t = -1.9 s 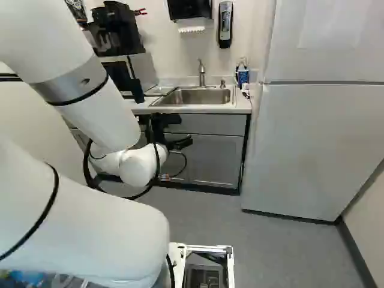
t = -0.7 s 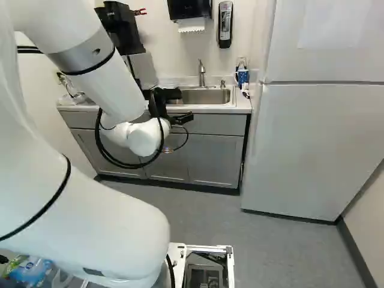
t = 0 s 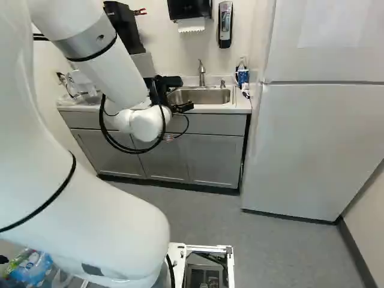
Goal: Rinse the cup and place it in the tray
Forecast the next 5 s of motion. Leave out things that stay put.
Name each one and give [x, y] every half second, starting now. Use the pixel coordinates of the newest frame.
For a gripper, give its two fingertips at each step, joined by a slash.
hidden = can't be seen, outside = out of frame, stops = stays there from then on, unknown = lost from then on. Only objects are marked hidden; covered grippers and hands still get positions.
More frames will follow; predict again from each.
black robot gripper: [161, 101]/[191, 104] [161, 96]/[191, 98] [160, 91]/[191, 92] [160, 86]/[191, 88] [159, 83]/[191, 85] [159, 80]/[191, 82] [158, 78]/[191, 80] [157, 75]/[190, 77] [157, 72]/[190, 74] stops

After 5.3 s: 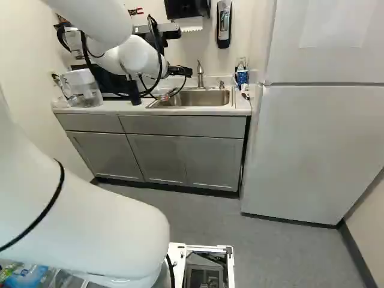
dark blue tumbler cup: [133, 92] [129, 95] [130, 96] [135, 97] [133, 99] [127, 101] [123, 104] [120, 105] stops
metal faucet handle: [199, 65] [198, 66] [202, 66] [211, 66] [214, 66] [213, 67] [213, 69] stops
black robot gripper: [157, 71]/[190, 73] [157, 71]/[190, 73] [157, 71]/[190, 73] [157, 71]/[190, 73] [157, 71]/[190, 73] [157, 71]/[190, 73] [157, 71]/[190, 73] [157, 71]/[190, 73] [159, 71]/[192, 73] [162, 70]/[195, 72] [172, 68]/[202, 70]

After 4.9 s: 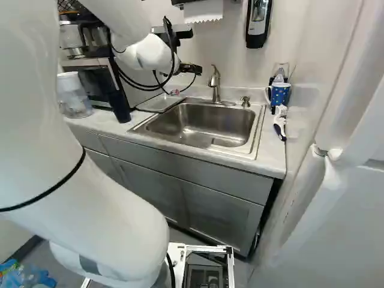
black robot gripper: [170, 68]/[200, 70] [178, 67]/[207, 69] [184, 66]/[212, 68] [188, 66]/[215, 67] [189, 64]/[216, 66] [190, 61]/[217, 62] [191, 59]/[218, 61] [184, 60]/[212, 62] [177, 61]/[206, 63] [168, 68]/[200, 70] [164, 77]/[196, 80]

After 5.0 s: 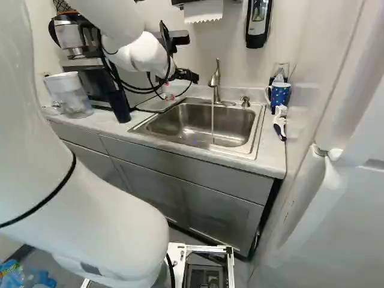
black robot gripper: [164, 77]/[196, 80] [163, 88]/[196, 92] [166, 101]/[199, 105] [171, 104]/[204, 109] [178, 105]/[212, 110] [175, 105]/[209, 110] [170, 104]/[203, 110] [165, 104]/[197, 109] [155, 104]/[187, 109] [145, 104]/[177, 108] [135, 105]/[167, 109]

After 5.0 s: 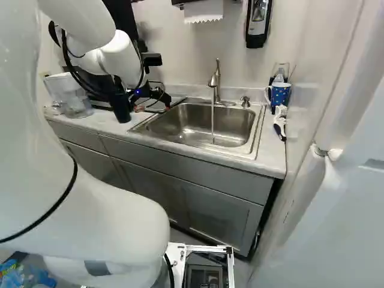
black robot gripper: [135, 105]/[167, 109] [124, 107]/[157, 109] [115, 109]/[148, 109] [106, 111]/[139, 109] [103, 111]/[135, 108] [104, 110]/[135, 107] [106, 109]/[136, 106] [107, 109]/[137, 107] [107, 109]/[136, 106] [106, 107]/[136, 104] [106, 103]/[135, 100]

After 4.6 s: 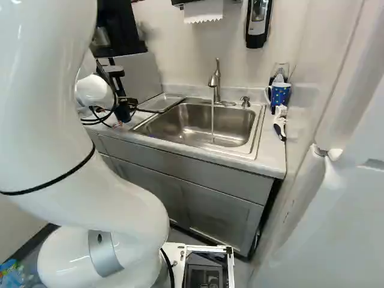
dark blue tumbler cup: [119, 106] [119, 106] [119, 106] [119, 106] [119, 106] [119, 106] [121, 104] [125, 101] [128, 98] [136, 91] [145, 88]
black robot gripper: [106, 106]/[136, 103] [106, 102]/[135, 99] [106, 100]/[135, 97] [106, 100]/[136, 97] [107, 101]/[136, 98] [108, 102]/[136, 99] [110, 100]/[136, 98] [114, 96]/[136, 95] [118, 93]/[136, 92] [127, 87]/[145, 86] [136, 84]/[154, 84]

